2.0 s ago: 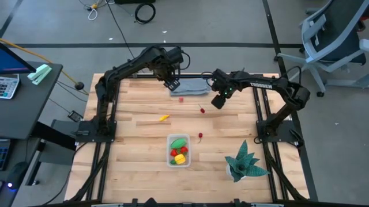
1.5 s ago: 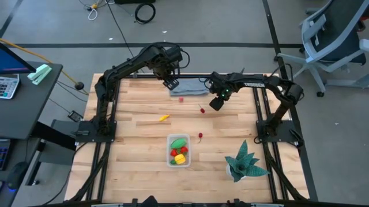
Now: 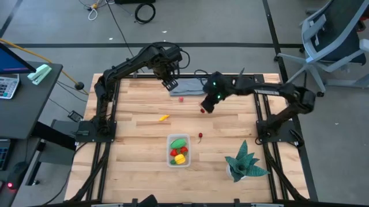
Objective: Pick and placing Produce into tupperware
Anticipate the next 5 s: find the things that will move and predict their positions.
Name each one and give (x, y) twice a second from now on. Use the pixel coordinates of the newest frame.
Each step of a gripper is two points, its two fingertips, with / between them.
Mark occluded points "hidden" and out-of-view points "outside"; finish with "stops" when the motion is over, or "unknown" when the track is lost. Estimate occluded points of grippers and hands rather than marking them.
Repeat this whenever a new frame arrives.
robot's left gripper: (164, 79)/(168, 84) (158, 73)/(162, 77) (158, 73)/(162, 78) (158, 73)/(162, 77) (171, 82)/(173, 87) (178, 94)/(182, 97) (180, 97)/(185, 99) (180, 98)/(185, 100) (178, 99)/(183, 101) (178, 99)/(182, 100) (180, 100)/(180, 100)
robot's right gripper: (201, 105)/(201, 104) (179, 135)/(179, 135) (173, 143)/(173, 141) (178, 131)/(178, 125) (200, 96)/(203, 91) (220, 79)/(224, 74) stops

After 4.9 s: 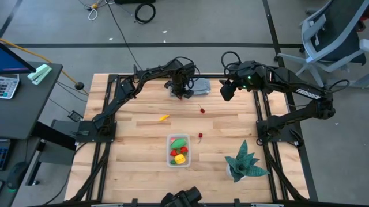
pink fruit cube: (180, 97) hidden hidden hidden hidden hidden hidden (174, 145) (174, 145) (174, 145) hidden
robot's left gripper: (180, 99)/(181, 99) (176, 108)/(176, 108) (182, 128)/(182, 128) (173, 143)/(173, 143) (172, 139)/(174, 145) (172, 121)/(175, 126) (157, 115)/(159, 119) (162, 116)/(164, 119) (162, 117)/(163, 119) (172, 129)/(172, 129) (176, 141)/(176, 142)

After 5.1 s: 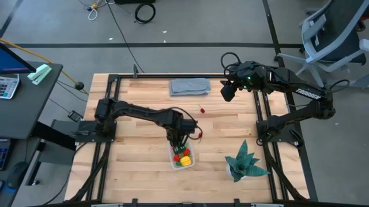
red cherry: (202, 110) (202, 110) (202, 110) (202, 110) (202, 110) (202, 110) (202, 110) (203, 111) (206, 113) (211, 116) (211, 116)
robot's left gripper: (175, 144)/(176, 145) (174, 144)/(176, 147) (178, 132)/(181, 138) (174, 96)/(177, 102) (161, 75)/(165, 80) stops
robot's right gripper: (220, 82)/(225, 77) (220, 82)/(225, 77) (217, 86)/(221, 82) (205, 103)/(208, 98) (195, 106)/(198, 102) (196, 108)/(199, 104) (197, 106)/(200, 102) (197, 106)/(200, 102) (198, 108)/(201, 104) (202, 111)/(205, 107) (198, 111)/(200, 107)

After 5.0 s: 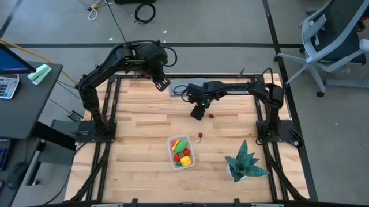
red cherry: (211, 116) (211, 116) (211, 116) hidden hidden hidden hidden hidden (187, 148) stops
robot's left gripper: (160, 74)/(163, 78) (160, 75)/(163, 78) (160, 75)/(163, 78) (161, 75)/(163, 78) (157, 69)/(160, 73) (157, 65)/(160, 68) stops
robot's right gripper: (198, 111)/(200, 107) (204, 116)/(206, 111) (205, 116)/(206, 113) (194, 116)/(194, 116) (175, 136)/(175, 136) (179, 141)/(179, 141) (181, 149)/(181, 148) (177, 142)/(177, 136) (203, 141)/(201, 136) (200, 149)/(198, 143) (199, 147)/(197, 142)

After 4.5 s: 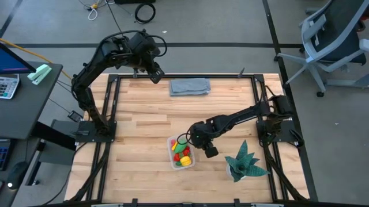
robot's left gripper: (156, 65)/(160, 69) (156, 65)/(160, 69) (156, 65)/(160, 69) (156, 65)/(160, 69) (156, 65)/(160, 69) (155, 63)/(159, 67) (154, 61)/(158, 65) (154, 61)/(158, 65) (150, 62)/(153, 66) (106, 58)/(109, 62) (58, 68)/(60, 71)
robot's right gripper: (200, 149)/(198, 143) (199, 147)/(197, 142) (201, 146)/(198, 141) (201, 144)/(199, 140) (192, 140)/(192, 139) (176, 139)/(176, 139) (173, 154)/(173, 154) (173, 160)/(173, 159) (172, 147)/(171, 142) (224, 95)/(224, 91) (262, 84)/(262, 80)

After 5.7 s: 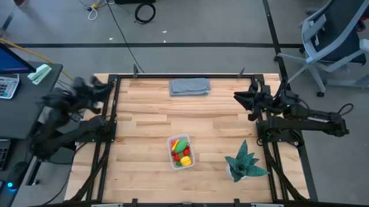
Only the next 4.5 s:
robot's left gripper: (116, 83)/(116, 85) (137, 97)/(137, 97) (147, 104)/(147, 104) (148, 107)/(148, 107) (148, 109)/(149, 110) (148, 110)/(148, 111) (149, 117)/(149, 117) (149, 117)/(149, 117) (144, 113)/(144, 114) (142, 112)/(142, 113)
robot's right gripper: (234, 96)/(234, 93) (230, 99)/(230, 97) (227, 104)/(227, 102) (226, 106)/(226, 104) (226, 106)/(226, 104) (226, 106)/(226, 104) (226, 106)/(226, 104) (231, 106)/(230, 104) (242, 103)/(241, 100) (241, 103)/(240, 100)

